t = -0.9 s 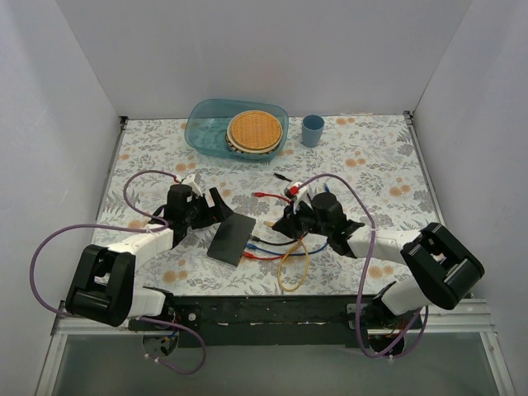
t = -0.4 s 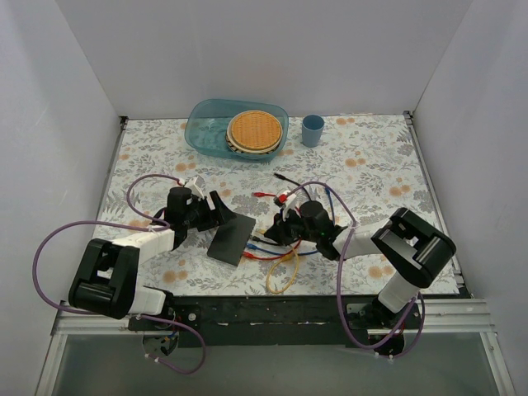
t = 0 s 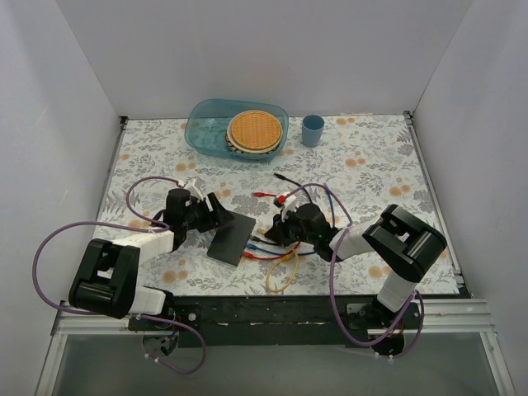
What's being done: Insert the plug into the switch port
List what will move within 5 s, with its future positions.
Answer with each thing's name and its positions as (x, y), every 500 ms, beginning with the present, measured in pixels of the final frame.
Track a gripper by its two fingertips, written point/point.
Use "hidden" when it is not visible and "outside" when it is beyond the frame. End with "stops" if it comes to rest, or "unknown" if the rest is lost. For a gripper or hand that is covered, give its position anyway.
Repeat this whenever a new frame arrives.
black network switch: (232, 238) (233, 239) (233, 239) (233, 239) (233, 239) (233, 239) (233, 237) (232, 236) (231, 234) (228, 229) (228, 228)
yellow cable with plug: (280, 265) (279, 264) (279, 265) (279, 265) (278, 265) (277, 265) (277, 265) (275, 264) (273, 262) (269, 256) (268, 253)
robot's right gripper: (266, 233)/(267, 231) (266, 231)/(267, 230) (265, 234)/(266, 232) (264, 235)/(265, 233) (263, 233)/(264, 232) (262, 234)/(263, 233) (261, 233)/(262, 232) (260, 232)/(261, 231) (258, 230)/(259, 229) (254, 225)/(255, 224) (253, 223)/(254, 222)

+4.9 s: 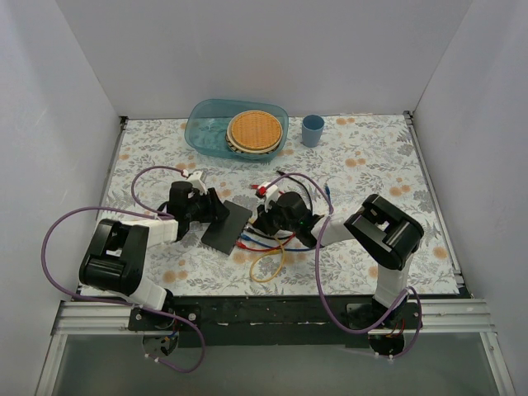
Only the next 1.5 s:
robot's left gripper: (221, 212)/(230, 211) (220, 213)/(242, 210) (213, 192)/(237, 188) (208, 188)/(232, 183)
robot's right gripper: (253, 223)/(254, 222) (259, 224)/(260, 223) (261, 214)/(277, 203) (284, 196)/(310, 182)

